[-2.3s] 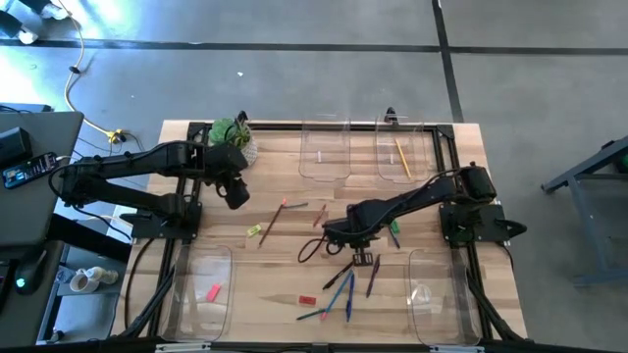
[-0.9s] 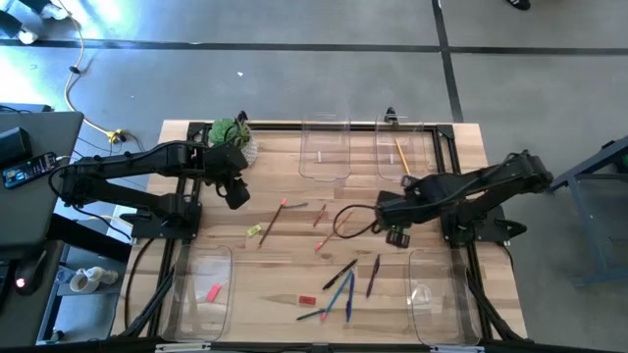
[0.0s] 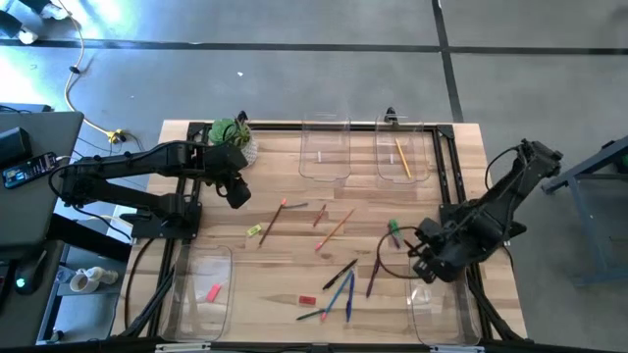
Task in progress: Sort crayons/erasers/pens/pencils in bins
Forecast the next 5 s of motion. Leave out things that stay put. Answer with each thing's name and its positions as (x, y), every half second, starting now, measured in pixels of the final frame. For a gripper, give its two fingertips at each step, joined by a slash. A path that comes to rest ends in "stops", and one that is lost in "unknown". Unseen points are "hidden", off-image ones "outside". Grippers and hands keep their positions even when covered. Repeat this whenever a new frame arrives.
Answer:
robot's left gripper: (241, 176)/(246, 185) (241, 177)/(246, 185) (247, 174)/(252, 182) (250, 175)/(257, 181) (257, 189)/(263, 196) (258, 203)/(264, 210) (260, 212)/(265, 220) (278, 216)/(284, 224) (284, 203)/(289, 211) (291, 196)/(294, 205) (298, 204)/(298, 214)
robot's right gripper: (423, 259)/(423, 258) (432, 283)/(433, 283) (439, 290)/(439, 289) (433, 295)/(434, 295) (433, 298)/(434, 297) (433, 300)/(433, 300) (432, 302)/(433, 301) (429, 303)/(434, 300) (422, 298)/(427, 294) (419, 277)/(424, 274) (409, 260)/(413, 257)

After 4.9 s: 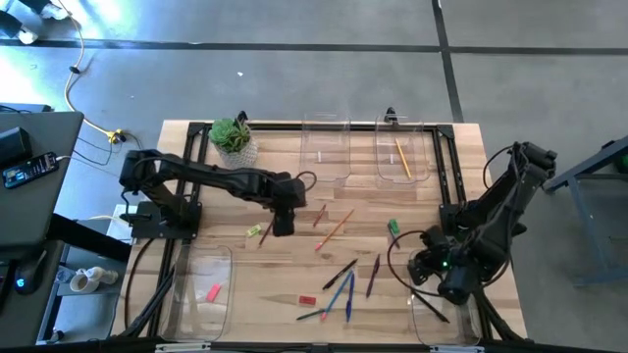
grey crayon: hidden hidden (295, 206) (295, 206) (295, 206) (297, 207) hidden (309, 209) (318, 182) (316, 150) (317, 134)
robot's left gripper: (294, 205)/(294, 215) (294, 200)/(295, 209) (291, 200)/(293, 209) (291, 200)/(292, 209) (290, 205)/(292, 211) (291, 210)/(291, 210) (291, 215)/(291, 216) (303, 212)/(303, 213) (315, 182)/(315, 182) (313, 151)/(313, 151) (314, 135)/(314, 135)
robot's right gripper: (410, 262)/(414, 259) (409, 259)/(413, 255) (410, 257)/(415, 253) (410, 256)/(415, 253) (410, 256)/(415, 253) (410, 256)/(415, 253) (409, 258)/(414, 255) (408, 258)/(413, 255) (400, 244)/(405, 242) (381, 216)/(386, 215) (387, 177)/(393, 175)

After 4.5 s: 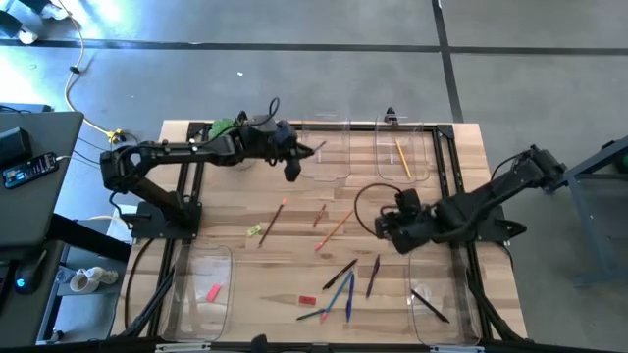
grey crayon: (316, 150) (317, 134) hidden hidden hidden hidden (319, 166) stops
robot's left gripper: (313, 151)/(313, 151) (314, 135)/(314, 135) (315, 142)/(316, 142) (312, 144)/(312, 145) (313, 152)/(313, 152) (313, 155)/(314, 156) (312, 151)/(314, 153) (308, 136)/(309, 138) (291, 151)/(292, 153) (283, 166)/(285, 168) (275, 178)/(276, 180)
robot's right gripper: (381, 216)/(386, 215) (387, 177)/(393, 175) (393, 164)/(398, 161) (394, 163)/(399, 160) (394, 162)/(399, 159) (394, 162)/(399, 159) (389, 161)/(394, 158) (370, 153)/(374, 148) (356, 162)/(359, 156) (349, 180)/(349, 174) (349, 207)/(346, 201)

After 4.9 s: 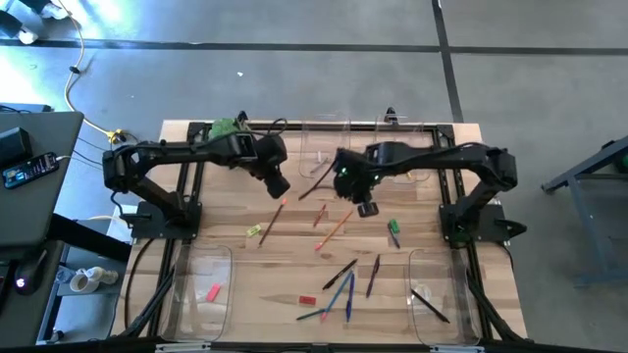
orange pencil with pink eraser: (335, 230) (335, 230) (335, 230) (335, 230) (335, 228) hidden (343, 217) (356, 193) (371, 152) (389, 126) (406, 130)
robot's left gripper: (278, 177)/(279, 179) (271, 179)/(272, 181) (270, 176)/(271, 179) (269, 176)/(271, 178) (269, 176)/(271, 178) (268, 173)/(270, 175) (266, 168)/(268, 171) stops
robot's right gripper: (349, 201)/(347, 195) (345, 221)/(342, 215) (338, 228)/(335, 223) (338, 233)/(335, 227) (340, 233)/(337, 228) (341, 231)/(341, 231) (344, 225)/(344, 225) (347, 203)/(347, 203) (362, 160)/(362, 160) (390, 124)/(390, 124) (403, 127)/(403, 127)

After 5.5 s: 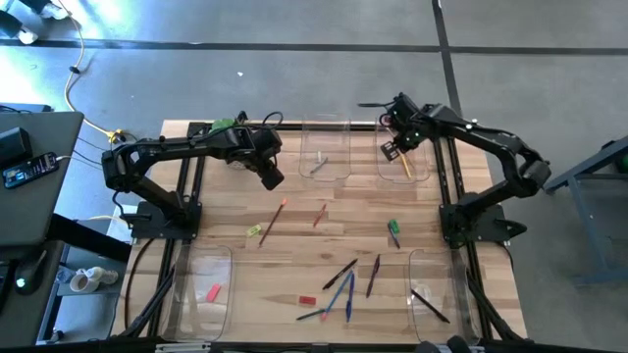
orange pencil with pink eraser: (401, 144) (398, 153) (394, 160) (394, 161) (392, 163) (392, 163) (392, 163) (392, 163) hidden hidden hidden
robot's left gripper: (268, 167)/(270, 169) (270, 166)/(271, 168) (271, 165)/(273, 167) (271, 165)/(273, 167) (271, 166)/(273, 168) (267, 173)/(273, 178) (264, 195)/(270, 201) (260, 220)/(266, 228) (250, 224)/(256, 232) stops
robot's right gripper: (399, 146)/(399, 146) (396, 159)/(396, 159) (397, 162)/(397, 162) (396, 163)/(398, 162) (395, 160)/(399, 158) (398, 147)/(401, 145) (393, 154)/(396, 152) (385, 168)/(387, 165) (382, 178)/(384, 175) stops

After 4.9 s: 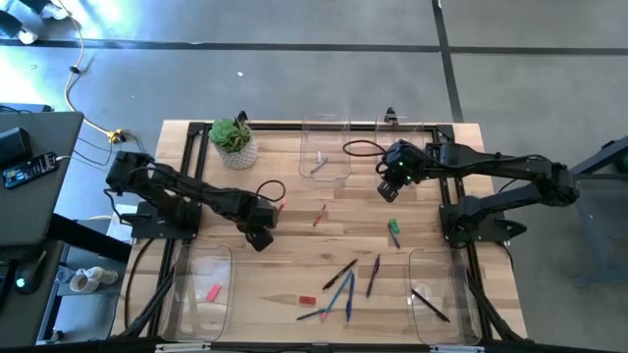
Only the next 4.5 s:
robot's left gripper: (251, 226)/(257, 234) (252, 228)/(256, 233) (253, 229)/(255, 232) (255, 231)/(257, 233) (243, 233)/(245, 235) (221, 239)/(222, 241) (203, 258)/(205, 261) (198, 275)/(201, 278) (207, 289)/(209, 292) (208, 289)/(211, 292)

